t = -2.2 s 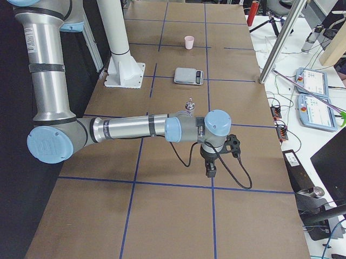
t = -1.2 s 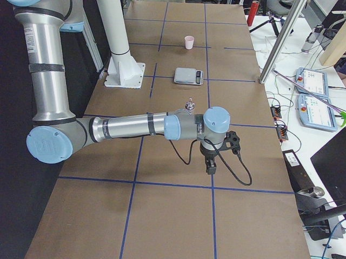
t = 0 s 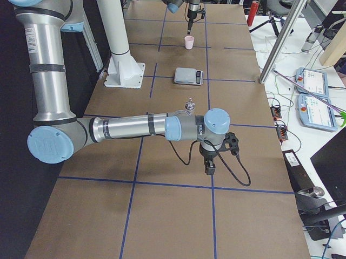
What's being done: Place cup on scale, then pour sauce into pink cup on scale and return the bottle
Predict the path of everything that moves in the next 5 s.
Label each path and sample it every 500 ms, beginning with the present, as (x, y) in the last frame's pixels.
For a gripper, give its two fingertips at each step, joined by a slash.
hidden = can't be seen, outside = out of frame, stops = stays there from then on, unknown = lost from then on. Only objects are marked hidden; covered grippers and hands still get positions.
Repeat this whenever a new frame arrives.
pink cup: (189, 43) (189, 43) (189, 43) (190, 42) (190, 42) (191, 45) (192, 49) (190, 58) (189, 67) stops
robot's left gripper: (190, 32)/(188, 36) (189, 34)/(188, 39) (189, 36)/(189, 41) (188, 40)/(188, 42) (189, 40)/(189, 40) (193, 39)/(193, 39) (191, 49)/(191, 49) (191, 59)/(192, 59) (187, 65)/(187, 65) stops

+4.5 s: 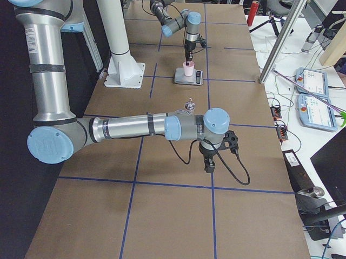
robot's left gripper: (187, 66)/(187, 66) (186, 64)/(187, 67) (187, 53)/(188, 55) (192, 38)/(194, 40) (195, 29)/(197, 30) (196, 28)/(198, 29) (196, 28)/(198, 29) (196, 27)/(198, 28) (197, 26)/(198, 28) (201, 19)/(201, 22) (201, 18)/(201, 20)
robot's right gripper: (203, 150)/(207, 169) (203, 148)/(207, 166) (200, 132)/(205, 149) (192, 114)/(195, 129) (181, 95)/(183, 109) (178, 94)/(179, 107) (176, 98)/(176, 110) (181, 103)/(180, 114) (185, 105)/(184, 116) (187, 112)/(186, 123) (187, 111)/(187, 121)

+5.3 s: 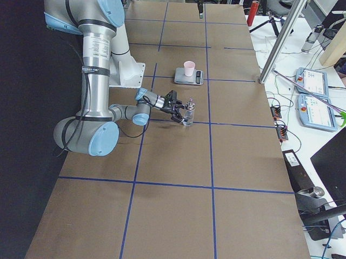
clear glass sauce bottle with metal spout: (189, 113) (189, 113) (189, 113) (190, 113) (192, 105) (195, 97) (196, 89) (195, 83) (194, 77) (194, 75) (195, 74)
robot's left gripper: (201, 18)/(201, 20) (201, 18)/(201, 20) (201, 18)/(201, 20) (201, 18)/(201, 20) (201, 18)/(201, 20) (201, 17)/(201, 20) (202, 12)/(202, 14) (204, 4)/(203, 8) (205, 0)/(203, 5) stops
robot's right gripper: (188, 110)/(188, 121) (188, 110)/(188, 120) (190, 108)/(191, 118) (192, 111)/(193, 120) (196, 111)/(196, 118) (200, 97)/(201, 104) (199, 85)/(201, 91) (198, 78)/(201, 81) (196, 77)/(200, 75) (195, 79)/(199, 74) (196, 80)/(200, 74)

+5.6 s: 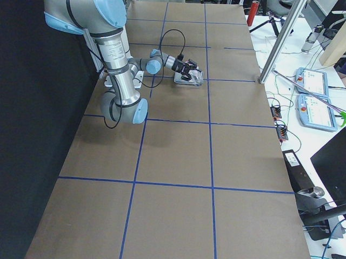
clear glass sauce bottle with metal spout: (196, 74) (197, 73) (198, 72) (196, 73) (193, 76) (191, 77) (189, 85) (188, 93) (188, 100) (189, 107) (189, 107)
robot's right gripper: (197, 80)/(201, 72) (198, 79)/(202, 70) (199, 77)/(203, 68) (199, 76)/(203, 67) (196, 79)/(199, 73) (193, 79)/(196, 78) (192, 82)/(193, 86) (192, 92)/(192, 99) (194, 102)/(193, 109) (194, 105)/(193, 112) (194, 106)/(193, 113)

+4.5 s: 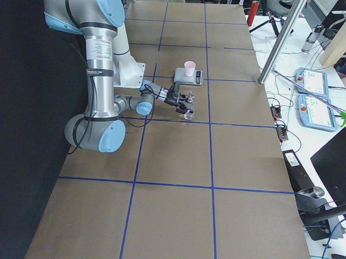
robot's right gripper: (194, 105)/(193, 112) (194, 106)/(193, 113) (192, 105)/(191, 115) (192, 105)/(191, 115) (191, 104)/(190, 115) (188, 104)/(187, 114) (180, 107)/(179, 117) (171, 116)/(170, 127) (173, 126)/(173, 137) (183, 133)/(185, 145) (198, 148)/(201, 163)

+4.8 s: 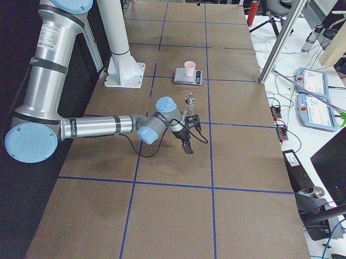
robot's left gripper: (202, 2)/(199, 8) outside/(200, 5) outside/(200, 1) outside/(199, 1) outside outside/(197, 0) outside outside outside/(195, 1) outside/(195, 1) outside/(192, 3)
robot's right gripper: (190, 140)/(192, 154) (207, 152)/(211, 168) (200, 160)/(203, 180) (191, 161)/(193, 181) (193, 155)/(195, 175) (196, 150)/(199, 168) (197, 148)/(200, 165) (193, 151)/(196, 168) stops

